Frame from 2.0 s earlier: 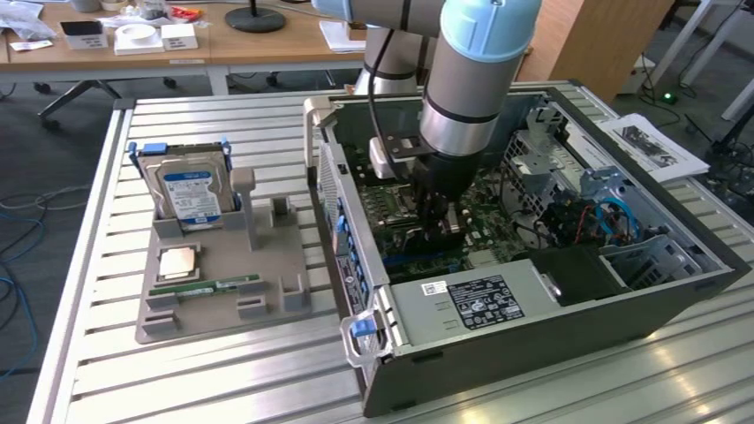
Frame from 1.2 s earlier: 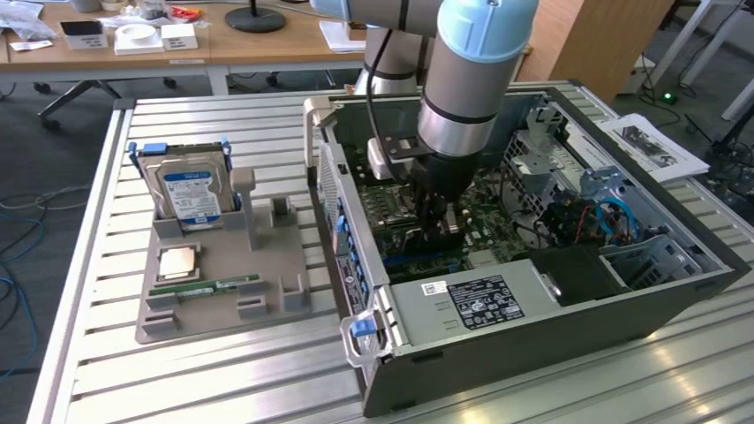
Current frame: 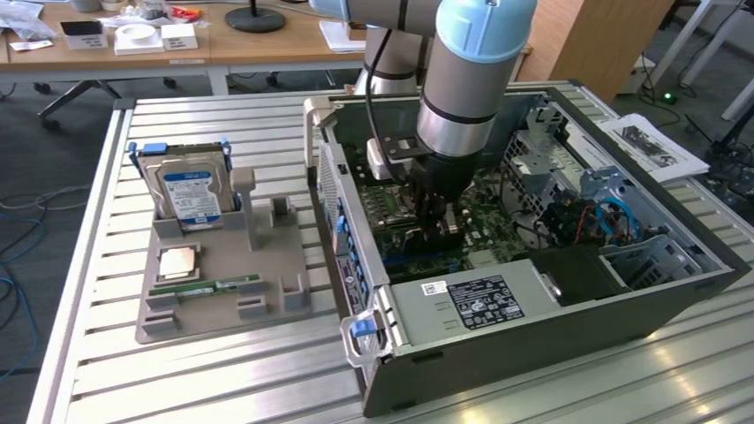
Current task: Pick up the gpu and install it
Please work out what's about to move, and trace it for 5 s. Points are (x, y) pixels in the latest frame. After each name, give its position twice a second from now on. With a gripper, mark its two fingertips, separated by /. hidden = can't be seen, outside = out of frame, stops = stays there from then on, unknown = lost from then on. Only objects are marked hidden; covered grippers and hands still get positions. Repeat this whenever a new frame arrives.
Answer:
gripper: (419, 234)/(423, 243) (418, 233)/(423, 244) (419, 228)/(425, 241) (422, 218)/(427, 232) (424, 209)/(430, 223) (426, 202)/(433, 216) (428, 195)/(434, 209) (430, 188)/(437, 202) (432, 181)/(439, 196) stops

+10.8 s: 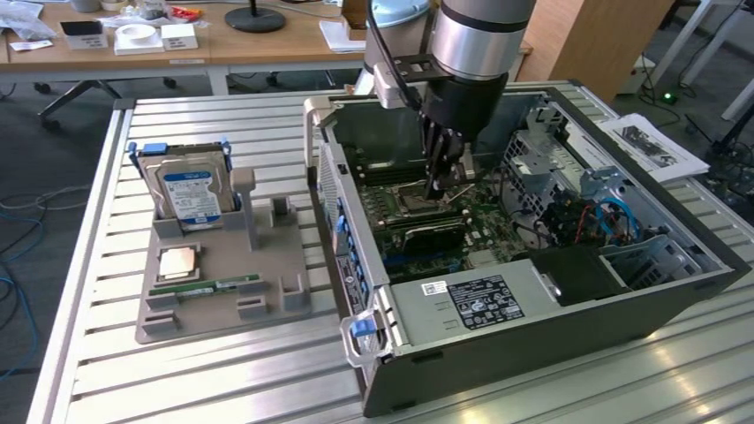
gripper: (432, 196)/(432, 196) (431, 196)/(432, 196) (431, 196)/(432, 197) (431, 198)/(431, 198) (430, 202)/(430, 202) (429, 207)/(429, 207) (427, 211)/(427, 212) (426, 215)/(426, 215) stops

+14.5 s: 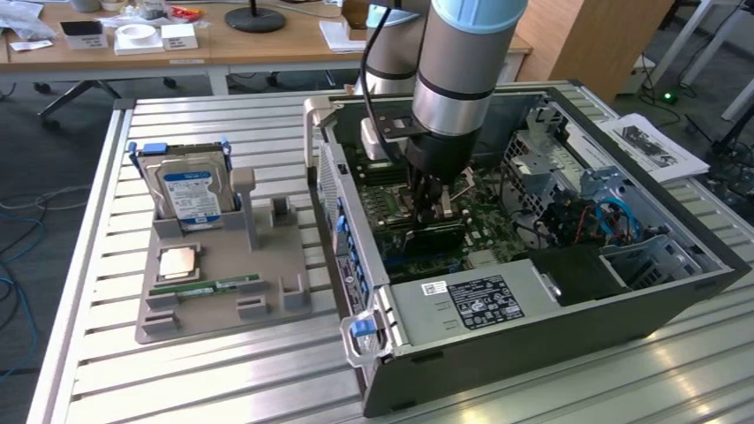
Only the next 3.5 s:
gripper: (417, 225)/(418, 226) (418, 224)/(418, 224) (419, 218)/(420, 218) (421, 212)/(421, 212) (423, 207)/(423, 207) (423, 206)/(423, 206) (424, 205)/(424, 206) (430, 204)/(430, 205)

